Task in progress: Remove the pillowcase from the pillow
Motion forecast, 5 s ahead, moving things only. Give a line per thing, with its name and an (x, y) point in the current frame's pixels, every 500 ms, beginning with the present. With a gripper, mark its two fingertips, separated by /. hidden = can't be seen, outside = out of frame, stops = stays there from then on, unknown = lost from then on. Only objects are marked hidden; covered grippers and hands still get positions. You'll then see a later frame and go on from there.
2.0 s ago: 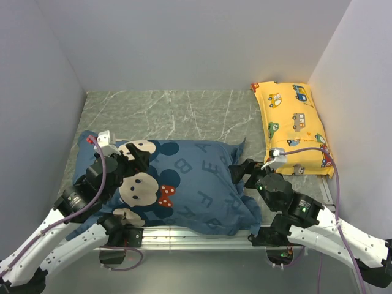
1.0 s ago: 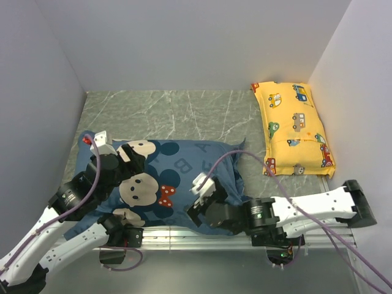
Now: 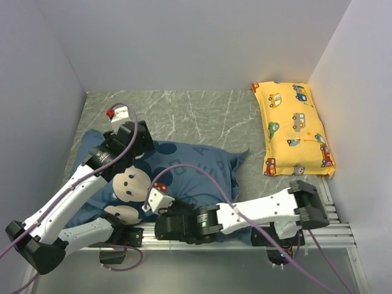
blue cartoon-print pillowcase: (158, 186) (162, 160) (165, 133) (162, 148) (160, 148) (159, 149) (159, 149) (159, 149) (161, 146) (169, 134) (169, 135)
robot's left gripper: (127, 147)/(149, 140) (116, 113)/(139, 105) (127, 136)/(149, 130) (136, 145)/(156, 135) (145, 140)/(148, 138) (146, 137)/(147, 136) (153, 144)/(172, 140) (156, 154)/(177, 154) (154, 155)/(175, 155) (167, 157)/(188, 161) (177, 155)/(197, 161)
robot's right gripper: (175, 200)/(175, 200) (184, 136)/(184, 136) (186, 120)/(186, 120) (188, 140)/(188, 140) (194, 112)/(207, 115) (186, 179)/(201, 173) (198, 173)/(198, 173) (196, 170)/(208, 168) (190, 185)/(190, 185) (212, 164)/(212, 164) (214, 166)/(214, 166)

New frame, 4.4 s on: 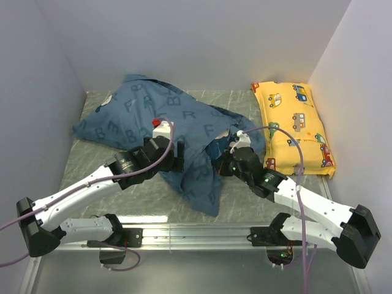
blue cartoon-print pillowcase: (170, 134) (169, 135) (168, 136) (167, 135) (164, 134) (163, 133) (160, 131) stops
robot's left gripper: (162, 157)/(183, 160) (178, 155)/(199, 161) (178, 151)/(183, 152) (150, 132)/(150, 132) (163, 145)/(163, 145) (170, 145)/(170, 145) (162, 139)/(162, 139) (164, 145)/(164, 145) (163, 144)/(177, 142) (173, 140)/(190, 140) (190, 146)/(208, 150)
robot's right gripper: (212, 163)/(212, 163) (213, 166)/(213, 166) (218, 169)/(218, 169) (226, 175)/(226, 175) (225, 167)/(229, 167) (196, 148)/(211, 149) (233, 166)/(233, 166) (215, 174)/(215, 174) (211, 173)/(211, 173) stops

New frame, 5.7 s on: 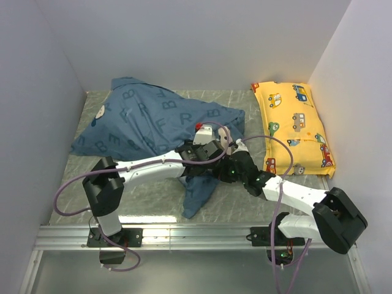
blue cartoon-print pillowcase: (158, 131) (159, 129) (156, 127) (154, 129) (153, 134) (151, 135) (150, 139) (149, 144) (150, 148) (146, 150) (145, 157)
white pillow: (168, 134) (168, 132) (165, 131) (163, 136) (162, 142) (163, 145) (165, 149) (165, 154) (168, 159) (169, 162) (172, 167)
robot's left gripper: (191, 157)/(206, 159) (202, 140)/(202, 140) (197, 129)/(197, 129) (183, 154)/(183, 154) (187, 160)/(187, 160) (186, 162)/(186, 162) (174, 157)/(174, 157) (181, 172)/(181, 172) (187, 183)/(187, 183) (193, 188)/(193, 188) (206, 203)/(206, 203)
robot's right gripper: (212, 173)/(212, 173) (210, 171)/(210, 171) (210, 172)/(210, 172) (210, 159)/(212, 160) (208, 157)/(222, 157) (226, 143)/(227, 143) (231, 133)/(231, 133) (209, 137)/(219, 139) (223, 136)/(235, 139) (211, 139)/(220, 139) (204, 120)/(204, 120)

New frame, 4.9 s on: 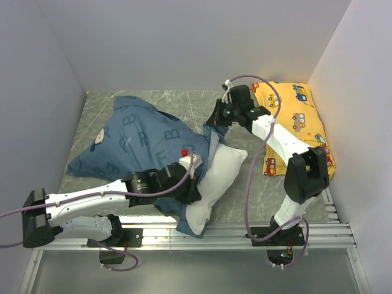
blue cartoon-print pillowcase: (144, 154) (147, 165) (147, 165) (154, 163) (158, 163) (158, 163) (157, 160) (155, 154) (147, 152) (149, 154) (149, 155)
white pillow: (170, 165) (176, 172) (175, 167) (177, 167) (178, 167) (177, 167) (176, 164) (176, 158) (187, 156) (187, 161) (188, 162)
robot's left gripper: (201, 198)/(201, 198) (211, 201)/(211, 201) (215, 168)/(219, 169) (203, 142)/(219, 143) (141, 152)/(162, 144) (131, 168)/(153, 159) (141, 158)/(144, 157) (134, 141)/(134, 141) (113, 136)/(113, 136) (118, 143)/(118, 143) (119, 145)/(119, 145)
robot's right gripper: (206, 123)/(206, 123) (191, 124)/(196, 125) (204, 84)/(218, 89) (229, 139)/(244, 142) (219, 174)/(235, 173) (216, 177)/(233, 175) (210, 186)/(228, 182) (215, 169)/(215, 169) (230, 162)/(230, 162) (225, 160)/(243, 159) (195, 166)/(214, 158)

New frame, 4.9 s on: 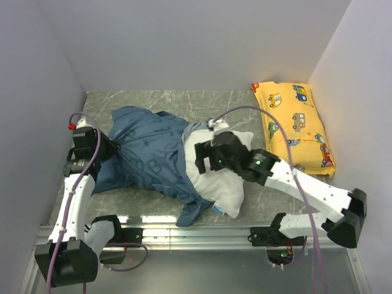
blue cartoon-print pillowcase: (149, 154) (149, 156) (149, 150) (146, 148) (143, 146) (138, 150) (144, 149) (151, 143) (155, 142) (157, 141) (159, 137)
white pillow: (187, 162) (188, 164) (184, 154) (182, 150) (181, 149) (179, 156) (179, 155) (181, 150) (183, 149) (183, 147) (184, 146)
robot's left gripper: (118, 145)/(118, 145) (123, 138)/(133, 133) (127, 148)/(142, 141) (133, 172)/(146, 161) (144, 162)/(145, 161) (121, 129)/(121, 129) (146, 121)/(146, 121) (153, 112)/(153, 112) (159, 109)/(159, 109) (158, 108)/(173, 102) (169, 143)/(186, 142)
robot's right gripper: (197, 162)/(216, 155) (199, 161)/(200, 161) (197, 145)/(197, 145) (193, 140)/(193, 140) (196, 141)/(196, 141) (199, 137)/(199, 137) (198, 140)/(208, 142) (230, 104)/(247, 107) (216, 154)/(232, 155) (223, 152)/(223, 152) (227, 152)/(227, 152)

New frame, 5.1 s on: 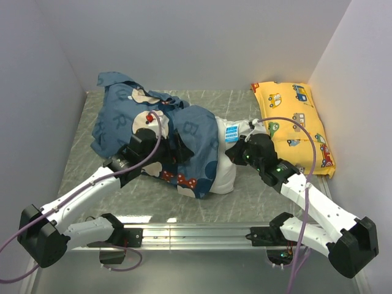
blue cartoon-print pillowcase: (159, 135) (161, 134) (168, 135) (171, 136) (171, 136) (170, 134) (169, 132) (160, 130) stops
white pillow: (184, 145) (186, 145) (192, 147) (197, 148) (197, 148) (197, 147) (197, 143) (198, 142) stops
robot's left gripper: (176, 153)/(193, 153) (189, 150)/(190, 150) (157, 127)/(157, 127) (149, 123)/(155, 119) (176, 142)/(192, 141) (196, 151)/(208, 154) (206, 148)/(206, 148) (132, 123)/(132, 123) (145, 125)/(145, 125) (150, 121)/(150, 121) (134, 124)/(150, 113)
robot's right gripper: (227, 152)/(227, 152) (229, 152)/(230, 152) (234, 150)/(235, 150) (240, 151)/(240, 151) (239, 151)/(240, 151) (238, 148)/(238, 148) (238, 144)/(238, 144) (242, 138)/(242, 138) (235, 130)/(252, 134) (207, 144)/(227, 140) (211, 139)/(211, 139)

